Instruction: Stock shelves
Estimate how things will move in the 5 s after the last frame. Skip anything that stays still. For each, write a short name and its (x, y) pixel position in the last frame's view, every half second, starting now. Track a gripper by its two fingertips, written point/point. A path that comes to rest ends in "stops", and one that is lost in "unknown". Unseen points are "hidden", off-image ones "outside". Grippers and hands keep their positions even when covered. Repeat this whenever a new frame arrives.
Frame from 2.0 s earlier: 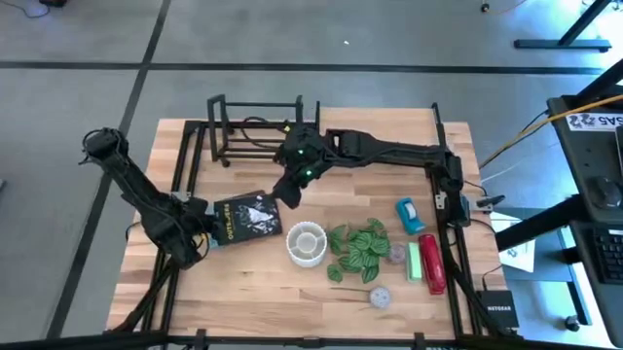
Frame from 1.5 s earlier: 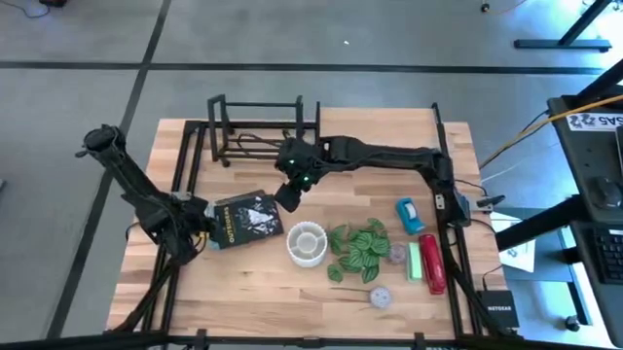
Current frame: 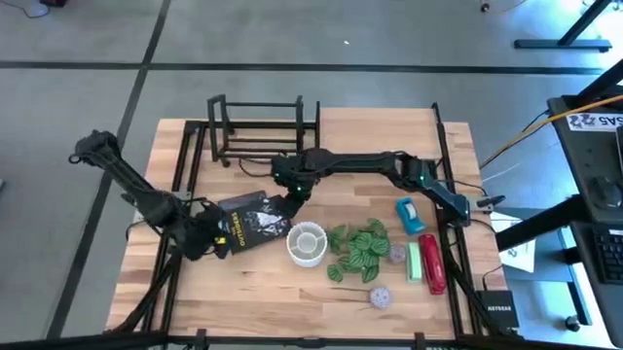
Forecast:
black Outline book: (257, 223) (255, 223) (250, 222) (241, 219) (239, 217) (239, 213) stops
left gripper: (230, 230)/(227, 239) (229, 232)/(226, 240) (226, 229)/(223, 235) (217, 215)/(214, 221) (226, 219)/(221, 224) (241, 213)/(236, 215) (244, 204)/(239, 206) (247, 193)/(243, 197) (253, 180)/(251, 186) (256, 171)/(255, 179) (267, 177)/(270, 186)
right gripper: (276, 209)/(281, 213) (272, 210)/(277, 214) (264, 212)/(269, 216) (253, 210)/(258, 214) (265, 214)/(269, 218) (260, 204)/(265, 208) (275, 195)/(280, 198) (308, 177)/(323, 186) (361, 146)/(400, 170) (394, 146)/(442, 172) (401, 160)/(448, 193)

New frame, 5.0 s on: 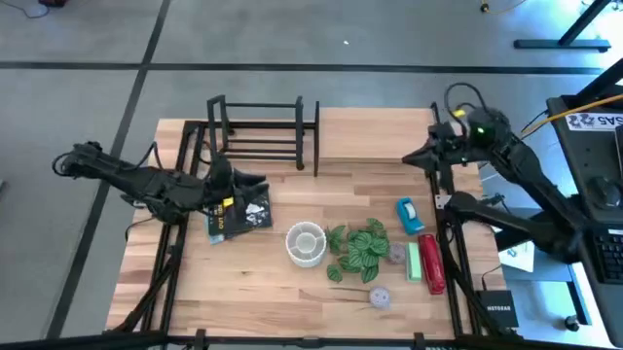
left gripper: (267, 177)/(270, 186) (260, 173)/(259, 179) (230, 163)/(229, 170) (236, 180)/(234, 184) (241, 190)/(239, 193) stops
right gripper: (401, 160)/(448, 193) (413, 161)/(450, 195) (429, 147)/(450, 192) (434, 137)/(452, 181) (433, 134)/(452, 179) (421, 140)/(438, 184) (409, 145)/(425, 189) (394, 166)/(413, 208) (386, 199)/(418, 232) (385, 205)/(420, 237) (385, 206)/(420, 238)

